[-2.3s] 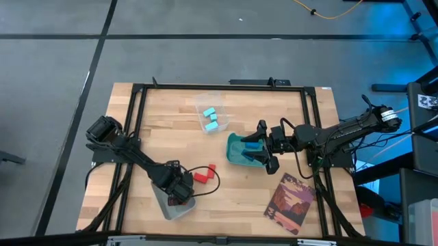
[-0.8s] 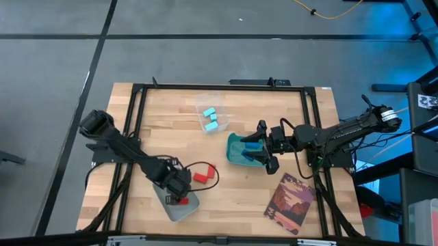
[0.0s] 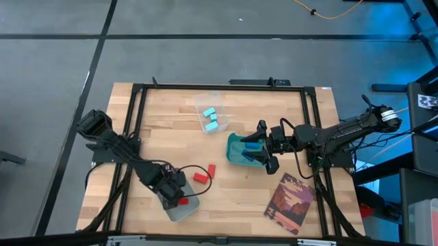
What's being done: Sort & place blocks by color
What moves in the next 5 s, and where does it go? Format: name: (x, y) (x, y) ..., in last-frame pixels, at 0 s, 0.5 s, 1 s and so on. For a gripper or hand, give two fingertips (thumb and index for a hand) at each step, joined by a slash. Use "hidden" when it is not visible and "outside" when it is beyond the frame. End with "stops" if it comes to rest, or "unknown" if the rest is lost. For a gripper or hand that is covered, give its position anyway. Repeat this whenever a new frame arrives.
red block: (180, 201) (180, 201) (179, 200) (180, 200) (181, 200) hidden (177, 200) (176, 200) (174, 200) (172, 199) (171, 199)
robot's left gripper: (173, 185)/(175, 195) (172, 184)/(173, 194) (172, 184)/(174, 194) (173, 184)/(174, 190) (173, 188)/(173, 189) (175, 190)/(175, 190) (166, 187)/(163, 195) (169, 187)/(163, 196) (170, 185)/(163, 193) (162, 183)/(156, 192) (162, 185)/(156, 193)

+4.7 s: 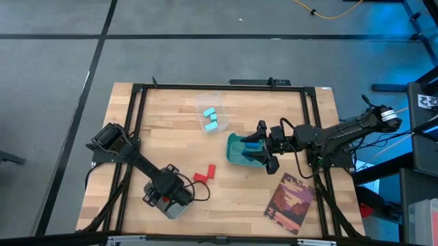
human hand on the left: outside outside outside outside outside outside outside outside (12, 200)/(18, 206) (15, 152)/(25, 159) outside
robot's left gripper: (160, 183)/(154, 192) (162, 186)/(159, 190) (168, 184)/(168, 184) (177, 182)/(177, 182) (166, 178)/(165, 184) (166, 175)/(165, 184) (166, 178)/(166, 188) (165, 174)/(164, 184) (161, 175)/(160, 184) (162, 175)/(161, 184) (157, 177)/(156, 185)

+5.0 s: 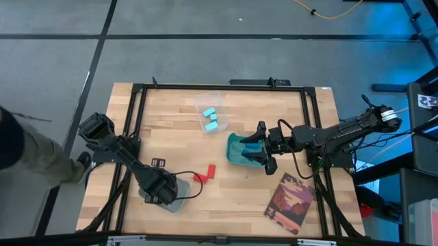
small blue block: hidden hidden hidden hidden hidden (218, 143) hidden hidden hidden hidden (235, 150)
human hand on the left: outside (9, 46)/(15, 55) (6, 2)/(10, 8) outside outside outside outside outside outside outside outside
robot's left gripper: (157, 177)/(156, 185) (155, 179)/(154, 184) (157, 183)/(156, 183) (159, 187)/(159, 187) (195, 157)/(195, 157) (228, 137)/(228, 137) (240, 136)/(240, 136) (244, 145)/(244, 145) (241, 145)/(241, 149) (237, 139)/(238, 145) (227, 154)/(228, 162)
robot's right gripper: (242, 155)/(240, 142) (242, 155)/(240, 142) (242, 155)/(240, 142) (242, 155)/(240, 142) (245, 151)/(242, 138) (261, 144)/(258, 131) (268, 140)/(264, 127) stops

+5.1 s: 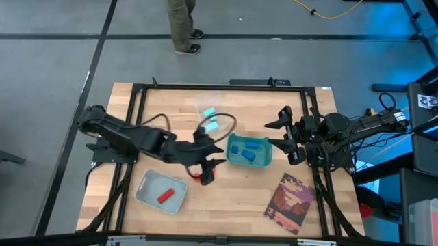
red block: (201, 178) (201, 178) (201, 178) hidden hidden hidden (210, 142) (206, 132) (199, 152) hidden hidden
robot's left gripper: (225, 152)/(227, 160) (213, 155)/(214, 162) (205, 178)/(204, 188) (204, 174)/(201, 186) (202, 173)/(198, 185) (201, 176)/(200, 181) (210, 143)/(211, 150) (206, 128)/(206, 134) (202, 150)/(201, 156) (156, 185)/(155, 191) (153, 186)/(153, 191)

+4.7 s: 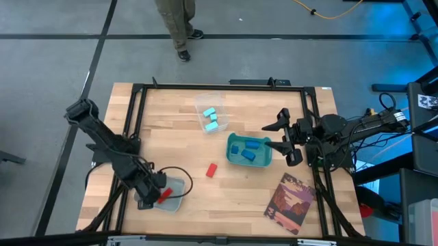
red block: (211, 170) (211, 170) (211, 170) (211, 170) (211, 170) (211, 170) hidden (211, 170) (213, 171) (211, 160) (209, 145)
human hand on the left: outside outside (161, 4)/(158, 10) (142, 2)/(140, 6) (95, 17)/(93, 21) (31, 71)/(33, 79) outside outside outside outside outside
human hand on the right: outside outside outside (192, 26)/(194, 32) (174, 40)/(181, 40) (135, 66)/(141, 66) (68, 138)/(75, 142) (48, 179)/(57, 178) outside outside outside
robot's left gripper: (153, 189)/(153, 194) (153, 186)/(154, 191) (154, 184)/(154, 191) (157, 185)/(158, 196) (176, 149)/(179, 159) (200, 152)/(204, 160) (213, 160)/(221, 167) (207, 163)/(215, 169) (209, 168)/(217, 173) (210, 169)/(214, 172) (213, 161)/(216, 166)
robot's right gripper: (266, 143)/(262, 129) (265, 143)/(262, 129) (265, 143)/(262, 129) (265, 143)/(262, 129) (265, 141)/(262, 127) (263, 134)/(262, 121) (263, 135)/(262, 122) stops

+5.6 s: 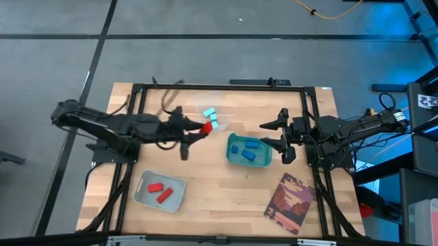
red block: (207, 128) (199, 129) (196, 145) (177, 185) hidden hidden hidden (168, 184) stops
robot's left gripper: (208, 127)/(209, 133) (200, 126)/(201, 132) (201, 135)/(201, 140) (176, 185)/(176, 192) (168, 189)/(168, 194) (170, 186)/(170, 191) (169, 183)/(169, 194) (180, 155)/(181, 167) (175, 107)/(175, 109) (191, 125)/(191, 125) (187, 125)/(187, 125)
robot's right gripper: (261, 139)/(260, 127) (261, 139)/(260, 127) (261, 139)/(260, 127) (261, 140)/(260, 127) (261, 140)/(260, 127) (261, 140)/(260, 127) (261, 140)/(260, 127) (261, 140)/(260, 127) (261, 139)/(260, 126) (263, 130)/(263, 123) (263, 128)/(263, 128)

